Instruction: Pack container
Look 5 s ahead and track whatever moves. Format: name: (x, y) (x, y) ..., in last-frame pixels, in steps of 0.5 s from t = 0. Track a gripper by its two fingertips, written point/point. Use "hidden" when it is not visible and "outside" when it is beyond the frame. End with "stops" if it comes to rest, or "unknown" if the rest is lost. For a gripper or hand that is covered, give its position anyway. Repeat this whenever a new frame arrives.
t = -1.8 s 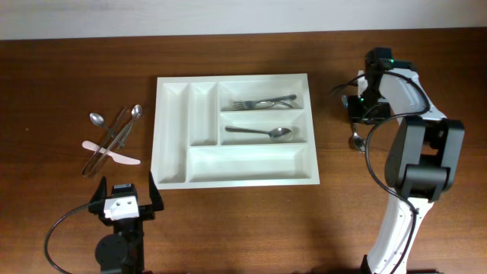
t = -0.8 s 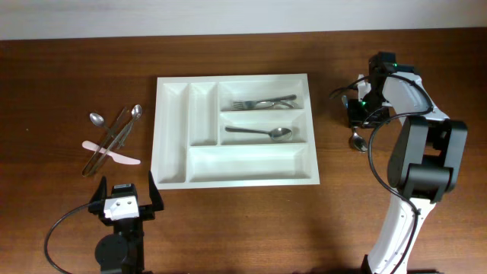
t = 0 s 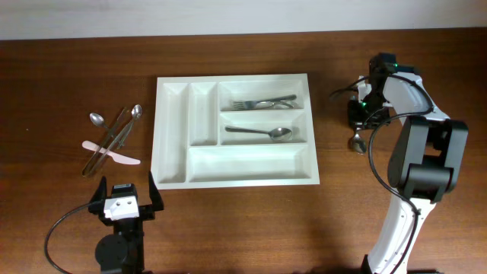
large metal spoon: (356, 128) (364, 97) (313, 104) (284, 121) (265, 128) (260, 132) stops
robot's left gripper: (106, 179)/(148, 173) (106, 179)/(148, 173) (106, 179)/(148, 173) (106, 179)/(148, 173) (106, 179)/(148, 173) (106, 179)/(148, 173) (106, 179)/(148, 173) (106, 179)/(148, 173) (103, 178)/(146, 171) (88, 171)/(130, 157) (97, 138)/(139, 123)
robot's right gripper: (356, 128)/(356, 128) (361, 96)/(361, 96) (311, 102)/(311, 102) (287, 121)/(287, 121) (265, 124)/(265, 124) (265, 118)/(269, 125) (337, 88)/(351, 102) (378, 83)/(407, 102) stops

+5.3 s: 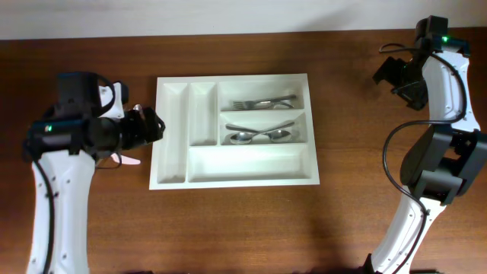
metal tongs: hidden hidden hidden (107, 144) (107, 144) (107, 144) (107, 144) (107, 143) (106, 142) (102, 138) (99, 127)
robot's left gripper: (127, 141)/(163, 127) (65, 147)/(108, 137) (66, 163)/(105, 159) (78, 162)/(112, 160) (85, 161)/(113, 160) (89, 155)/(115, 153) (97, 154)/(117, 152) (103, 153)/(113, 152) (104, 156)/(113, 155) (101, 148)/(107, 147) (99, 145)/(103, 145)

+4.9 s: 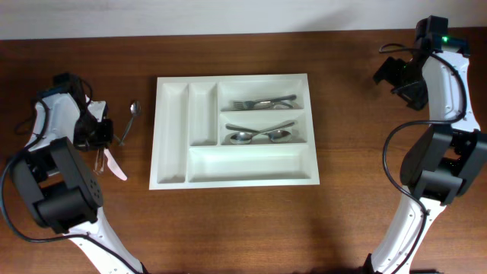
metal tongs: (101, 139) (108, 93) (185, 101) (220, 138) (236, 160) (237, 165) stops
robot's left gripper: (101, 149)/(106, 149) (103, 92)/(109, 93) (191, 106)/(193, 110) (223, 140)/(224, 144) (230, 166)/(230, 169) (230, 160)/(233, 174) (228, 100)/(234, 115) (144, 87)/(165, 98) (118, 99)/(152, 97) (100, 153)/(132, 137) (97, 152)/(123, 130)

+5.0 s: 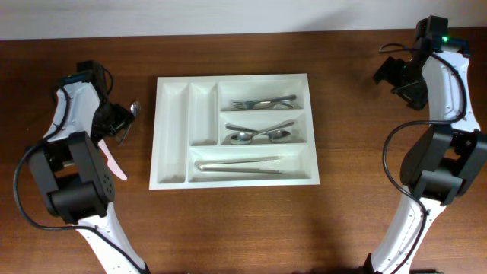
pink plastic knife: (110, 157) (110, 157) (110, 157) (110, 157) (111, 158) (123, 139) (144, 107) (172, 105) (202, 112) (209, 117) (206, 119)
robot's left gripper: (97, 152)/(123, 130) (84, 160)/(110, 138) (95, 151)/(108, 141) (100, 149)/(104, 146) (101, 152)/(105, 149) (87, 127)/(91, 124) (129, 86)/(134, 84) (185, 76)/(190, 76) (209, 91)/(214, 92) (208, 100)/(212, 101) (195, 100)/(218, 101)

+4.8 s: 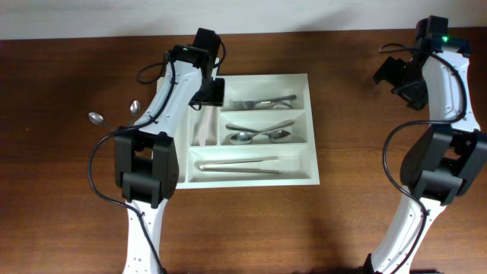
robot's left gripper: (199, 102)/(219, 103) (165, 78)/(189, 79) (122, 84)/(144, 84) (119, 91)/(139, 93) (121, 98)/(139, 101) (123, 98)/(141, 101) (123, 100)/(141, 102) (126, 105)/(141, 108) (133, 107)/(136, 108) (133, 110)/(133, 110) (131, 83)/(131, 83)

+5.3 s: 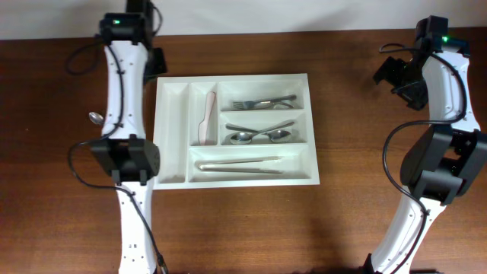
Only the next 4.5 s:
small metal teaspoon: hidden (181, 113) (179, 121) stops
small metal teaspoon: (107, 126) (107, 126) (107, 126) (107, 126) (107, 126) (107, 126) (105, 126) (95, 127) (85, 129) (78, 130)
robot's left gripper: (151, 80)/(151, 80) (186, 88)/(186, 88) (181, 100)/(189, 97) (133, 88)/(149, 81) (79, 98)/(95, 89) (85, 114)/(98, 107) (89, 120)/(102, 114) (93, 119)/(98, 116) (94, 119)/(98, 117) (92, 121)/(92, 121)

